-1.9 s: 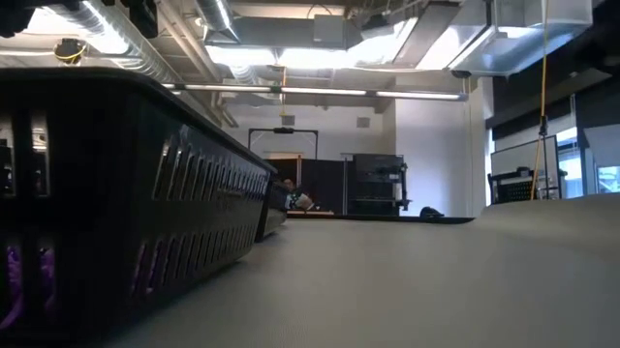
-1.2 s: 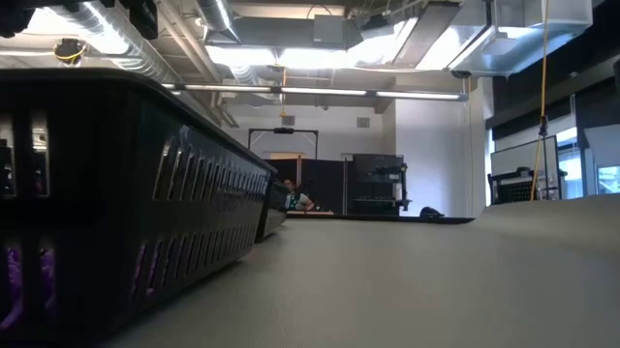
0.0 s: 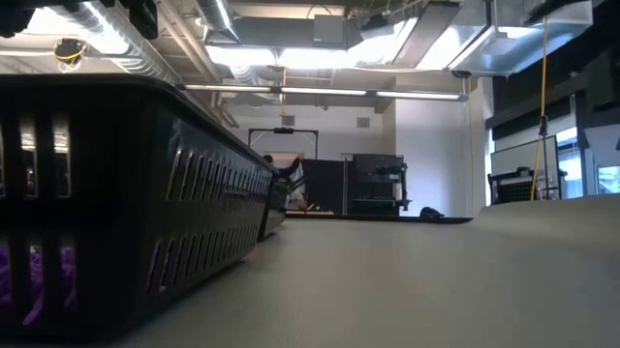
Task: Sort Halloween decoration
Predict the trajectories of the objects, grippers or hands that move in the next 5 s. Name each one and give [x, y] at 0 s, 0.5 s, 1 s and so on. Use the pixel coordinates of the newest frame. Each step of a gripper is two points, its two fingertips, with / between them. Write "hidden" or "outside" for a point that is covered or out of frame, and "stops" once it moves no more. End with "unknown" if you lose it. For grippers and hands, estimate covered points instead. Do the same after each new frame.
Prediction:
purple toy spider: hidden hidden [615, 222] [415, 52] hidden [277, 176] [426, 304] [402, 303] [378, 302] hidden hidden
robot's right gripper: outside outside [605, 196]/[605, 196] [412, 61]/[412, 61] outside outside [362, 37]/[344, 78] [493, 298]/[416, 280] [404, 280]/[373, 262] [399, 280]/[398, 279] [389, 167]/[389, 167]

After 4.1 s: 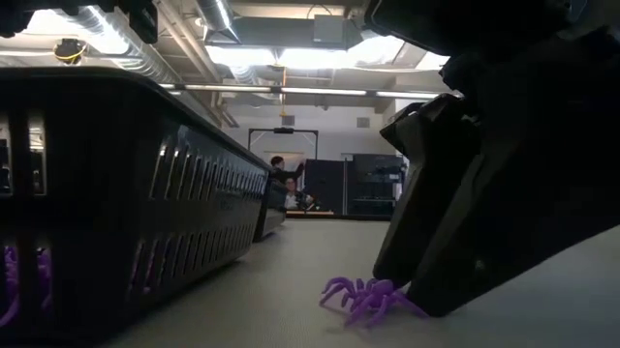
robot's right gripper: [401, 279]/[376, 264] [398, 273]/[396, 272] [370, 128]/[370, 128] outside outside/[242, 4] outside/[501, 31] outside outside outside outside outside

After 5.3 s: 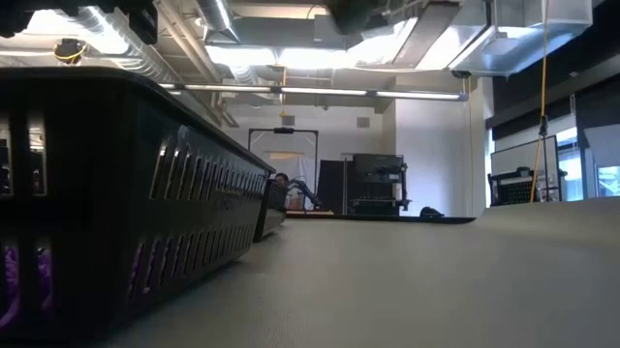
orange toy spider: hidden hidden hidden hidden hidden hidden [332, 57] [241, 40] hidden hidden hidden
robot's right gripper: outside outside [386, 50]/[352, 88] outside outside [618, 211]/[618, 211] [342, 66]/[342, 67] [251, 23]/[253, 35] [360, 45]/[350, 80] [596, 83]/[520, 113] outside/[610, 280]

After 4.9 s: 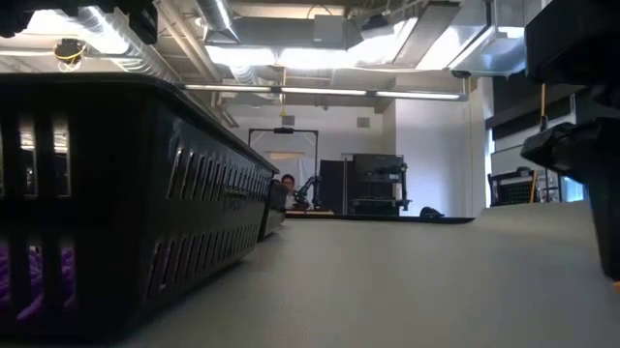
black slotted basket: [139, 206] [137, 205] [136, 205] [135, 204] [133, 203] [131, 201] [125, 198] [117, 195] [117, 195] [113, 193] [109, 190]
robot's right gripper: outside/[605, 266] outside [433, 145]/[432, 145] [247, 45]/[247, 45] [255, 33]/[253, 60] [302, 168]/[286, 163] [260, 157]/[250, 154] [235, 136]/[229, 131] [226, 149]/[219, 142] [207, 178]/[197, 167] [190, 194]/[179, 182]

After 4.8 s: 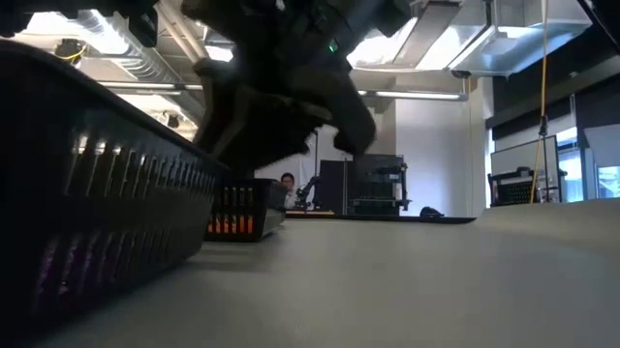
orange toy spider: hidden hidden hidden hidden [222, 202] [246, 241] [252, 250] [252, 250] [264, 238] hidden hidden
robot's right gripper: [199, 178]/[187, 167] [184, 214]/[173, 201] [189, 241]/[179, 230] [196, 246]/[195, 245] [224, 200]/[224, 200] [228, 161]/[228, 161] [266, 209]/[258, 207] [279, 254]/[272, 249] [285, 229]/[285, 229] [246, 136]/[246, 136] [267, 153]/[271, 153]

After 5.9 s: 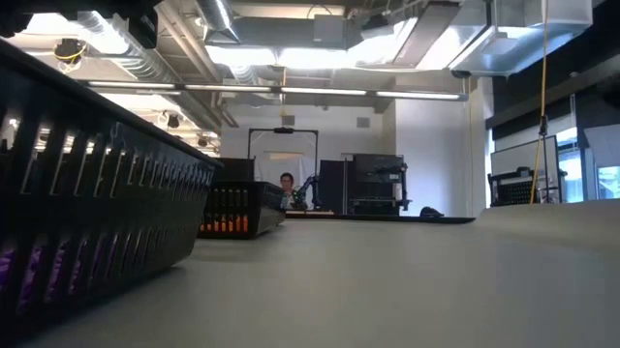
purple toy spider: hidden hidden hidden hidden hidden hidden hidden hidden [604, 251] [567, 189] [531, 127]
robot's right gripper: outside outside outside [585, 144]/[583, 144] outside outside outside [454, 53]/[453, 54] outside/[596, 225] outside [592, 218]/[591, 218]

